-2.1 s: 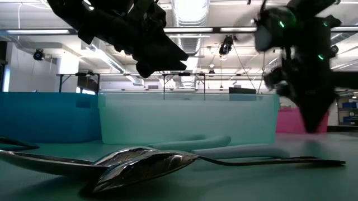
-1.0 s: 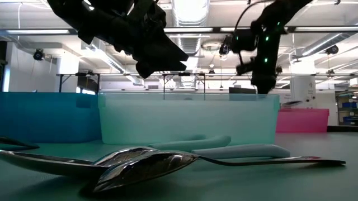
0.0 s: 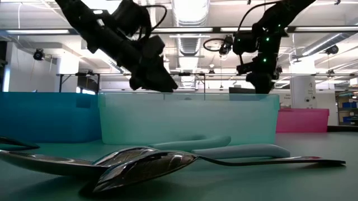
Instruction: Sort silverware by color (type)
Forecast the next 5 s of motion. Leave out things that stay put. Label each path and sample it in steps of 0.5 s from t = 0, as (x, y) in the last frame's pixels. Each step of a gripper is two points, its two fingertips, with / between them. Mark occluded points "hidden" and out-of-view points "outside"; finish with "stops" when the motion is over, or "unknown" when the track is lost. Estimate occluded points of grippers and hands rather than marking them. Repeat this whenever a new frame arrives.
teal-handled spoon: hidden hidden hidden hidden hidden hidden hidden (76, 70) (40, 78) hidden hidden
robot's left gripper: (172, 93)/(176, 89) (155, 116)/(160, 115) (161, 126)/(165, 127) (157, 131)/(159, 132) (151, 121)/(151, 121) (129, 109)/(129, 109) (130, 87)/(130, 87) (67, 73)/(68, 72) (43, 86)/(43, 85) stops
robot's right gripper: (260, 102)/(261, 101) (247, 98)/(248, 97) (245, 97)/(246, 97) (245, 98)/(245, 97) (245, 98)/(246, 97) (244, 98)/(245, 97) (242, 97)/(244, 97) (215, 94)/(217, 95) (202, 106)/(204, 106) (186, 120)/(188, 120) (186, 131)/(188, 131)

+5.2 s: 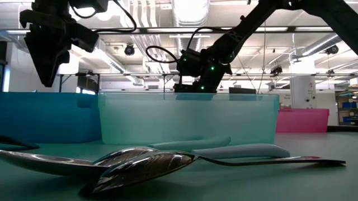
robot's left gripper: (47, 87)/(44, 85) (60, 88)/(60, 87) (98, 90)/(100, 90) (108, 99)/(110, 101) (104, 100)/(106, 102) (91, 111)/(92, 113) (95, 120)/(95, 122) (95, 128)/(95, 131) (96, 131)/(96, 131) (104, 118)/(104, 118) (134, 88)/(134, 88)
robot's right gripper: (187, 132)/(188, 132) (195, 110)/(195, 110) (236, 99)/(236, 99) (267, 105)/(267, 105) (278, 114)/(279, 113) (274, 114)/(276, 112) (273, 114)/(275, 112) (272, 114)/(274, 112) (270, 113)/(272, 112) (270, 113)/(271, 112) (228, 99)/(229, 101)

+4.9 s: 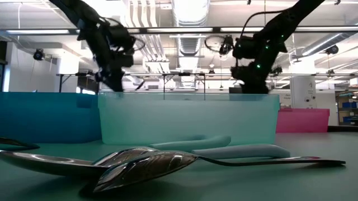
all-metal spoon: (125, 92) (153, 73) (181, 53) (190, 47) (197, 48) (218, 63) (257, 88) hidden hidden hidden hidden
robot's left gripper: (123, 96)/(124, 96) (170, 62)/(170, 61) (186, 57)/(186, 57) (192, 52)/(192, 52) (192, 51)/(193, 50) (182, 62)/(184, 59) (130, 102)/(131, 102) (98, 106)/(98, 108) (92, 113)/(93, 115) (95, 118)/(97, 121) (93, 127)/(98, 129)
robot's right gripper: (240, 106)/(242, 107) (195, 63)/(196, 66) (188, 46)/(188, 53) (186, 43)/(186, 47) (187, 45)/(187, 45) (218, 70)/(218, 70) (255, 91)/(255, 91) (261, 96)/(262, 94) (258, 96)/(259, 93) stops

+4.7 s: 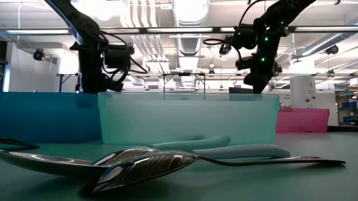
teal-handled spoon: hidden hidden hidden hidden hidden hidden hidden (88, 85) (55, 79) hidden hidden
robot's left gripper: (94, 121)/(96, 124) (93, 127)/(97, 128) (95, 126)/(95, 126) (101, 123)/(102, 123) (100, 126)/(103, 128) (97, 136)/(98, 137) (107, 116)/(107, 116) (109, 76)/(110, 75) (58, 91)/(58, 89) (53, 92)/(52, 87) (29, 95)/(25, 92)
robot's right gripper: (257, 96)/(259, 93) (255, 95)/(257, 93) (255, 95)/(257, 93) (254, 95)/(256, 92) (254, 94)/(255, 92) (253, 95)/(255, 93) (252, 95)/(254, 93) (245, 95)/(247, 95) (223, 92)/(225, 92) (201, 108)/(203, 108) (191, 120)/(193, 121)

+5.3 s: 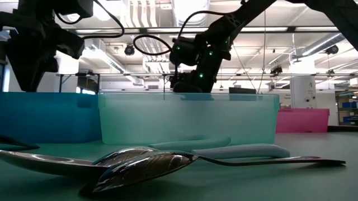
grey-blue-handled spoon: hidden hidden hidden hidden hidden (181, 89) (183, 88) (184, 87) (192, 65) (189, 66) (187, 67)
robot's left gripper: (28, 95)/(24, 92) (27, 96)/(23, 93) (30, 96)/(26, 94) (30, 96)/(26, 94) (42, 97)/(39, 95) (95, 85)/(95, 83) (123, 68)/(123, 65) (131, 62)/(130, 59) (159, 44)/(159, 40) (170, 56)/(170, 53) (169, 58)/(169, 56)
robot's right gripper: (188, 126)/(189, 126) (187, 132)/(190, 132) (189, 131)/(189, 131) (187, 119)/(188, 119) (182, 96)/(182, 96) (184, 92)/(184, 93) (183, 88)/(183, 88) (184, 86)/(184, 87) (193, 65)/(193, 66) (189, 69)/(189, 69) (189, 68)/(189, 68)

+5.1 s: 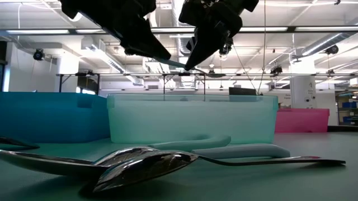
grey-blue-handled spoon: (186, 67) (185, 63) (186, 65) (184, 77) (181, 88) hidden hidden hidden hidden hidden hidden
robot's left gripper: (169, 60)/(169, 58) (167, 65)/(167, 64) (167, 65)/(167, 64) (163, 69)/(163, 69) (168, 98)/(167, 96) (165, 96)/(163, 92) (147, 92)/(145, 90) (122, 103)/(122, 101) (98, 120)/(98, 121) (85, 137)/(87, 138) (87, 136)/(87, 136)
robot's right gripper: (188, 67)/(188, 67) (185, 62)/(185, 62) (186, 62)/(185, 62) (203, 57)/(198, 61) (221, 39)/(217, 45) (227, 41)/(223, 46) (231, 53)/(230, 56) (225, 66)/(227, 66) (223, 79)/(226, 80) stops

